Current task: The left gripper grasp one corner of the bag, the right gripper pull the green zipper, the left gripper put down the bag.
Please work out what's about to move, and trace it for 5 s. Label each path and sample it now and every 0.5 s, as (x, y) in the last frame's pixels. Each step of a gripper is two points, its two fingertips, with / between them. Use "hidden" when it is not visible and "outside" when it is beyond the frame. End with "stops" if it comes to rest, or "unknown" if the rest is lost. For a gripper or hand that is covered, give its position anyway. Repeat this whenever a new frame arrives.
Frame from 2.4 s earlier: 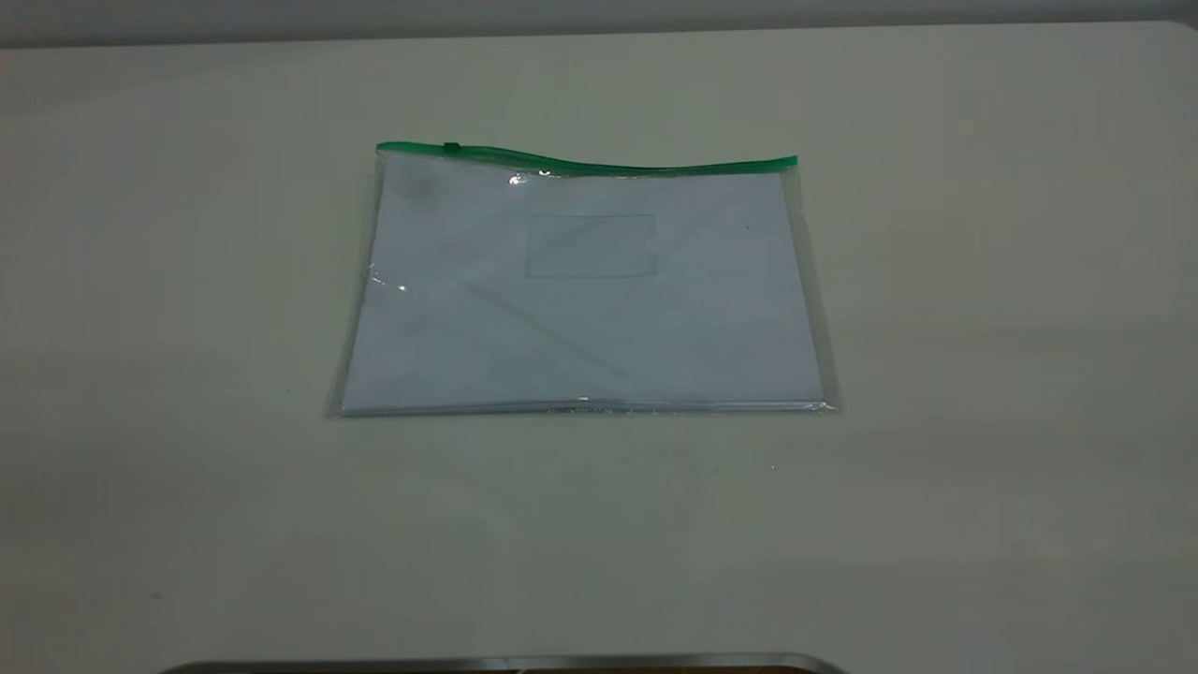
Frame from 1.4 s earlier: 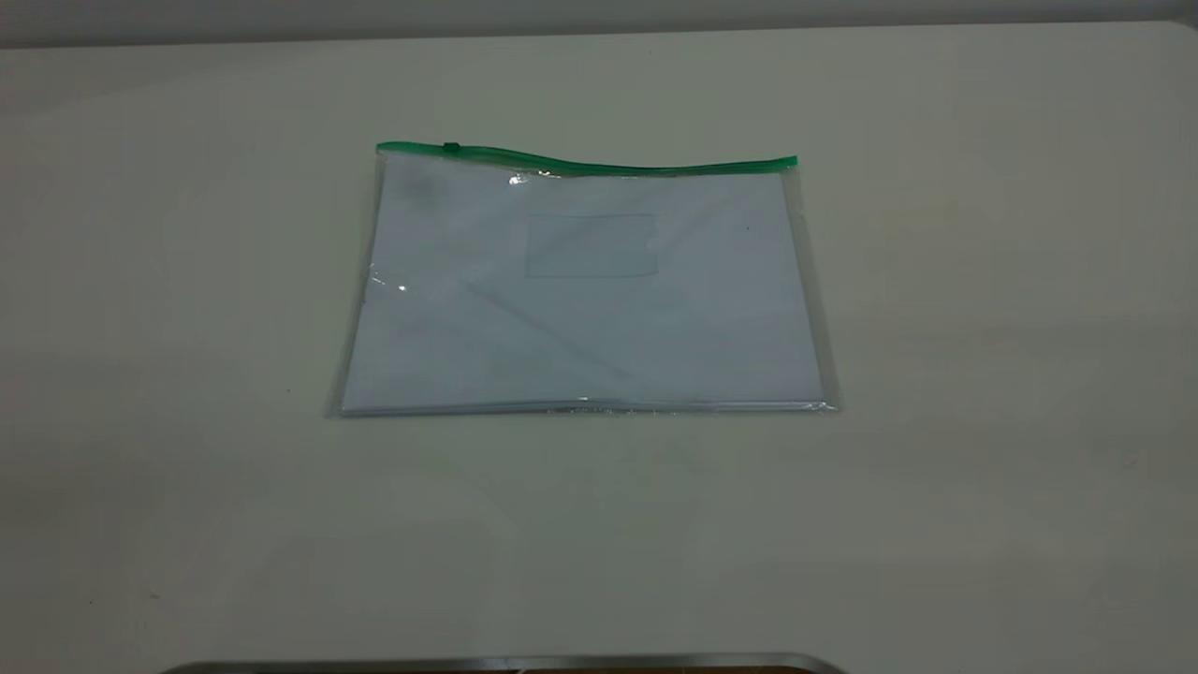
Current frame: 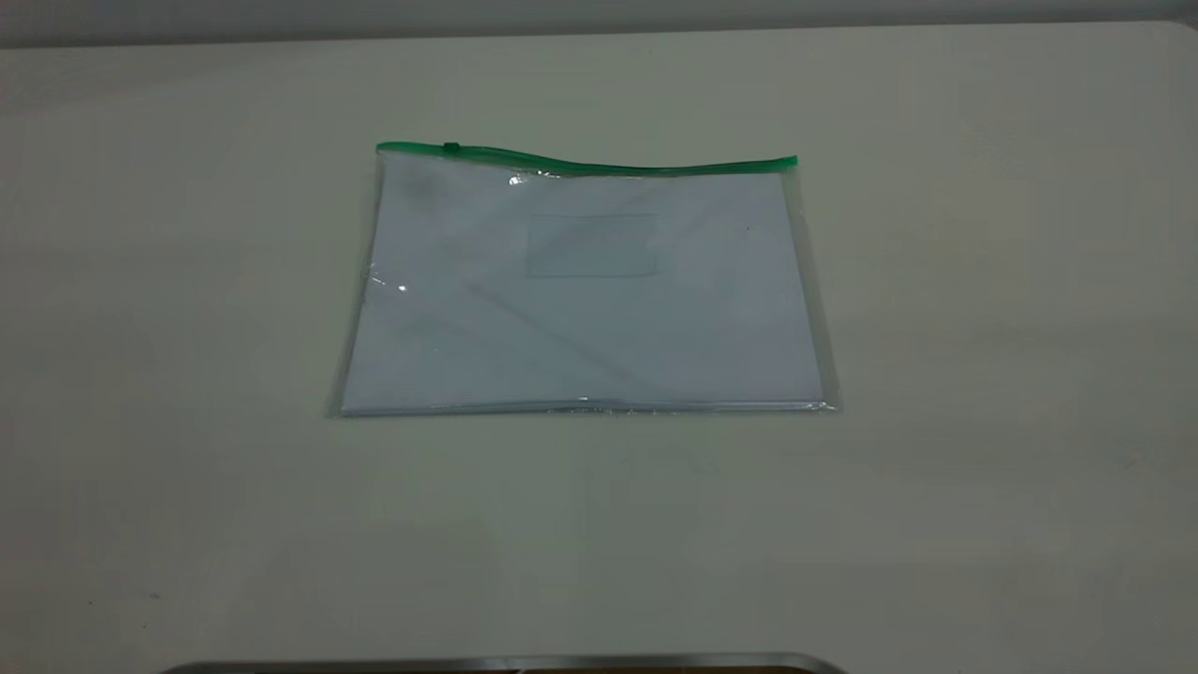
clear document bag with green zipper: (588, 285) (588, 285) (588, 285) (588, 285) (588, 285) (590, 284) (597, 284) (603, 283) (615, 301) (636, 353) (674, 386)
robot's left gripper: outside outside (76, 8)/outside (231, 128)/(287, 110) (341, 186)/(390, 175) (402, 208)/(449, 202) (455, 210)/(468, 208) (494, 176)/(494, 179) (515, 178)/(515, 182) (546, 206)/(545, 210) (605, 226)/(605, 231)
robot's right gripper: outside outside outside outside outside outside outside (1159, 38)/outside (788, 119)/(818, 84) (635, 171)/(658, 136) (609, 174)/(636, 143)

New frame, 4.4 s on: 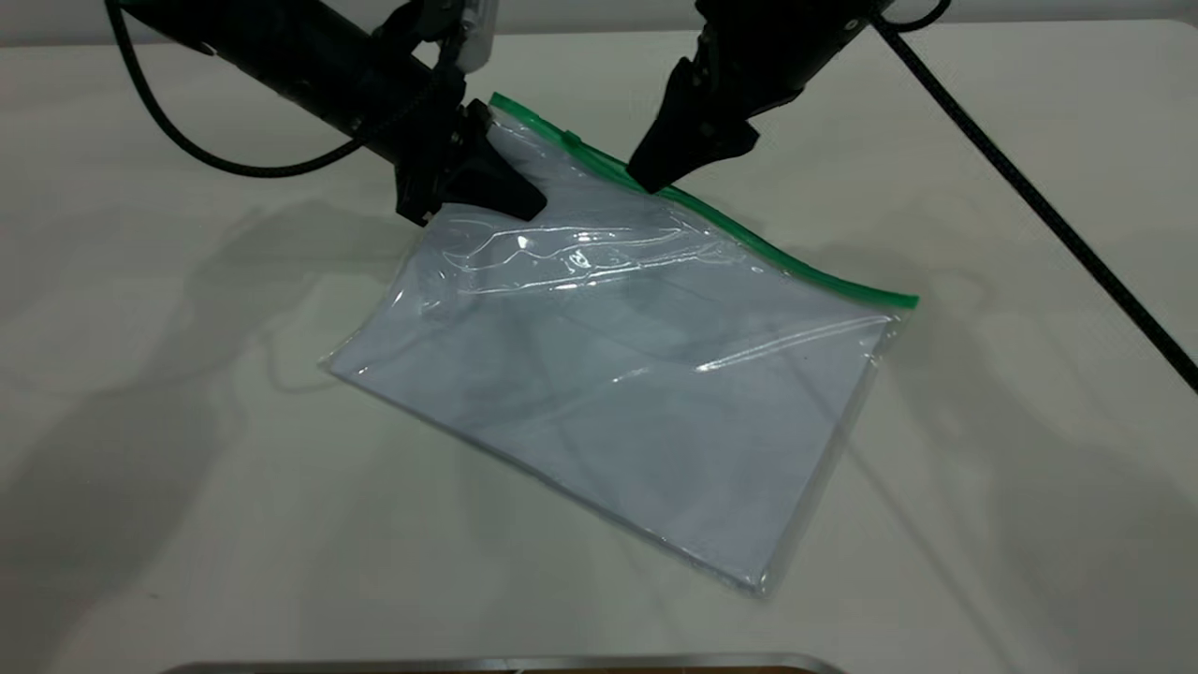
clear document bag with green zipper: (631, 348) (674, 386) (678, 388) (683, 387) (681, 372) (679, 356) (672, 347) (652, 336) (633, 324) stops
robot's left gripper: (541, 204)/(541, 208) (602, 225)/(601, 230) (609, 224)/(608, 229) (616, 216)/(615, 221) (627, 203)/(627, 208) (629, 199)/(629, 203) (628, 169)/(628, 173) (620, 163)/(621, 167) (600, 156)/(600, 159) stops
robot's right gripper: (642, 174)/(664, 138) (608, 168)/(635, 136) (613, 188)/(638, 158) (628, 170)/(634, 164) (637, 164)/(639, 161) (680, 180)/(682, 178) (713, 166)/(715, 164) (700, 154)/(703, 152) (684, 119)/(697, 111) (646, 121)/(663, 109) (660, 125)/(681, 109)

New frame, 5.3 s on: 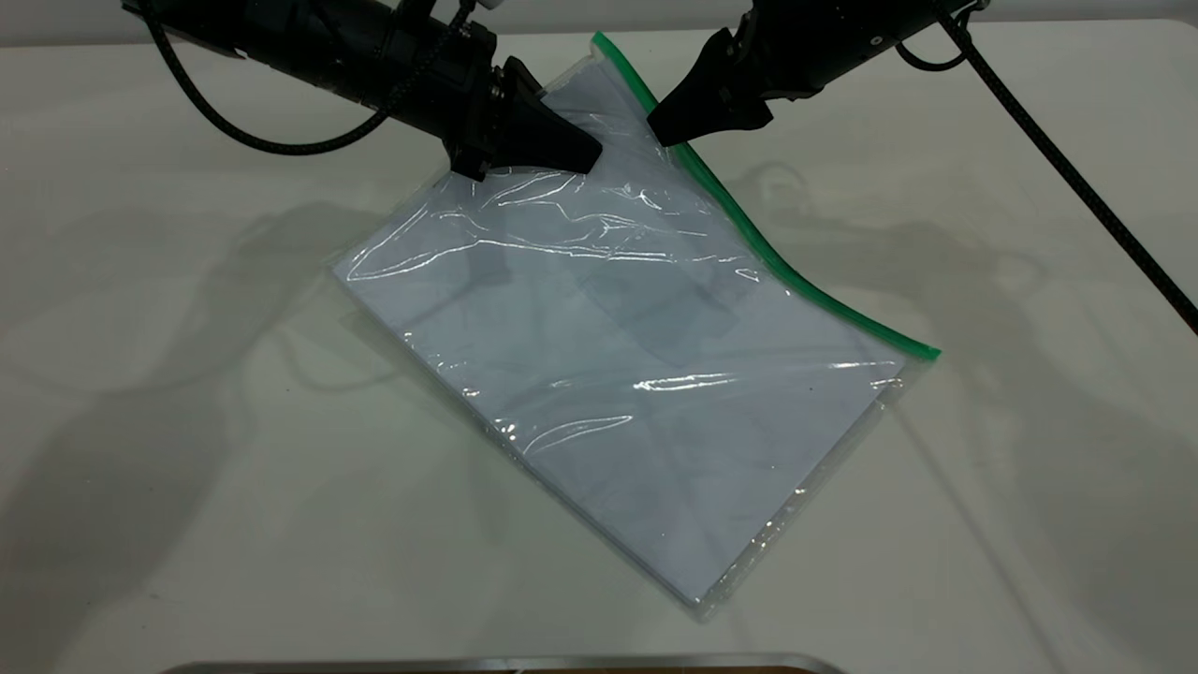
clear document bag with green zipper: (631, 324) (642, 313) (642, 313) (641, 312) (627, 304) (611, 283) (605, 262) (609, 278) (614, 294) (618, 312) (620, 316)
robot's left gripper: (599, 156)/(600, 160) (610, 140)/(611, 144) (611, 138)/(611, 142) (614, 133)/(614, 137) (596, 128)/(597, 131) (572, 108)/(573, 111) (554, 95)/(555, 98) (546, 95)/(547, 98) (540, 132)/(545, 144) outside/(493, 7) outside
robot's right gripper: (654, 127)/(680, 107) (654, 121)/(676, 105) (663, 114)/(667, 111) (680, 131)/(682, 128) (677, 152)/(681, 149) (714, 169)/(718, 165) (783, 217)/(787, 213) (890, 253)/(895, 250) (894, 248)/(919, 237) outside outside

